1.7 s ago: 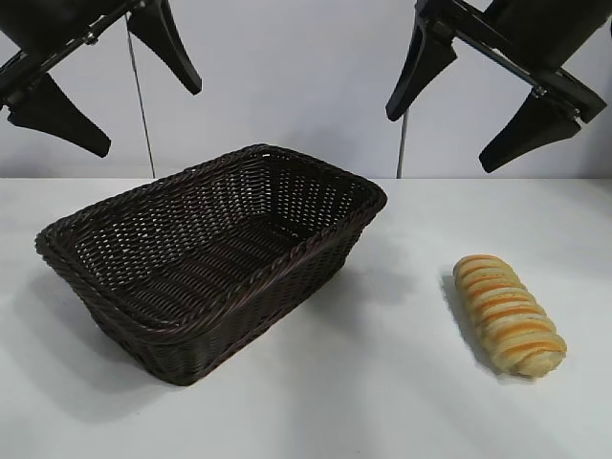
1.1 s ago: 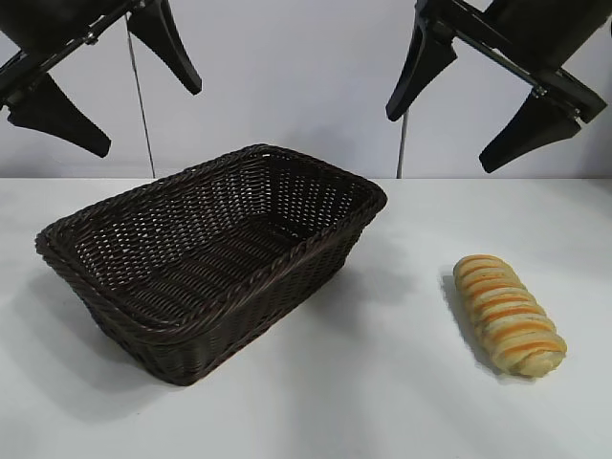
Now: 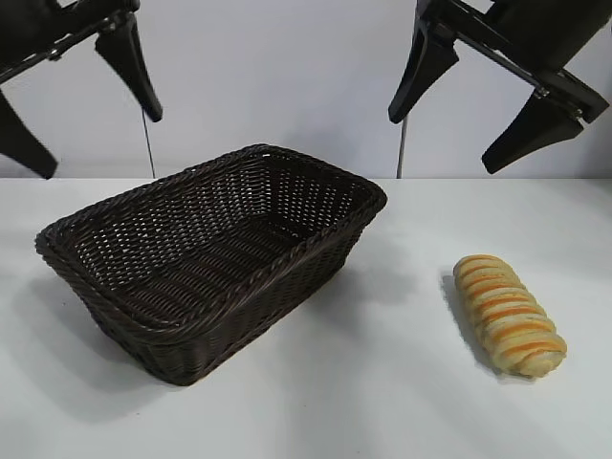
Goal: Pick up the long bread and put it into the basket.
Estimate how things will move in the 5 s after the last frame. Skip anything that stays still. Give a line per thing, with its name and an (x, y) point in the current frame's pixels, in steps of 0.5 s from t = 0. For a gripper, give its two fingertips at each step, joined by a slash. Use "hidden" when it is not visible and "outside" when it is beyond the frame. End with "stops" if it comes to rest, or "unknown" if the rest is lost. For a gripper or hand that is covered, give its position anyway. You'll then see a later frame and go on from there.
dark wicker basket: (209, 260) (222, 257) (235, 253) (252, 237) (266, 213) (267, 220) (267, 246) (268, 261) stops
left gripper: (51, 175)/(158, 119) (74, 226)/(147, 185) (98, 277)/(135, 252) (111, 275)/(133, 265) (108, 215)/(137, 219) (102, 202)/(144, 207) (101, 226)/(164, 221) (99, 239)/(176, 229) outside outside outside
right gripper: (393, 120)/(488, 170) (395, 122)/(490, 171) (397, 124)/(492, 172) (399, 127)/(495, 173) (401, 130)/(498, 175) (402, 131)/(499, 177) (402, 132)/(499, 177) stops

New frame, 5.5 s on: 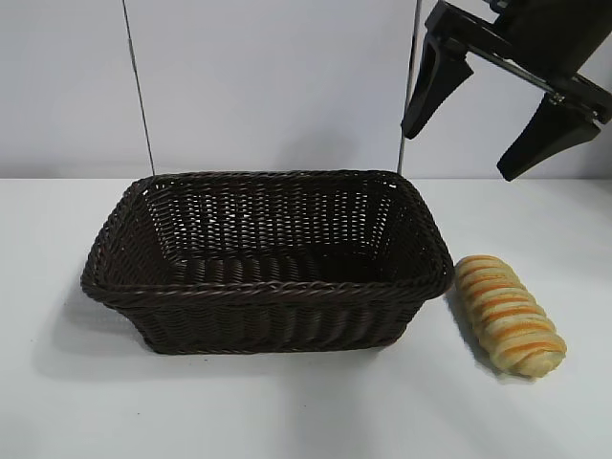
long striped bread: (509, 316) (509, 316) (509, 316) (509, 316) (514, 313) (522, 274) (505, 180) (410, 183) (295, 222) (277, 264) (277, 264)
right gripper: (407, 137)/(505, 179) (445, 163)/(546, 184) (466, 205)/(566, 213) (474, 261)/(570, 260) (501, 289)/(539, 287) (515, 256)/(536, 254) (500, 159)/(519, 158) (406, 167)/(425, 165) (290, 213)/(310, 210) (273, 253)/(293, 242) (248, 136)/(320, 110)

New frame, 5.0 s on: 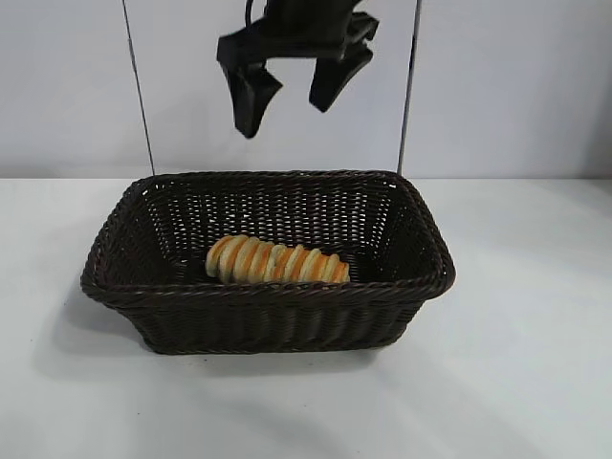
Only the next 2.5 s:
right gripper: (248, 136)/(320, 110) (389, 73)/(469, 59) (539, 63)/(610, 48) outside outside outside

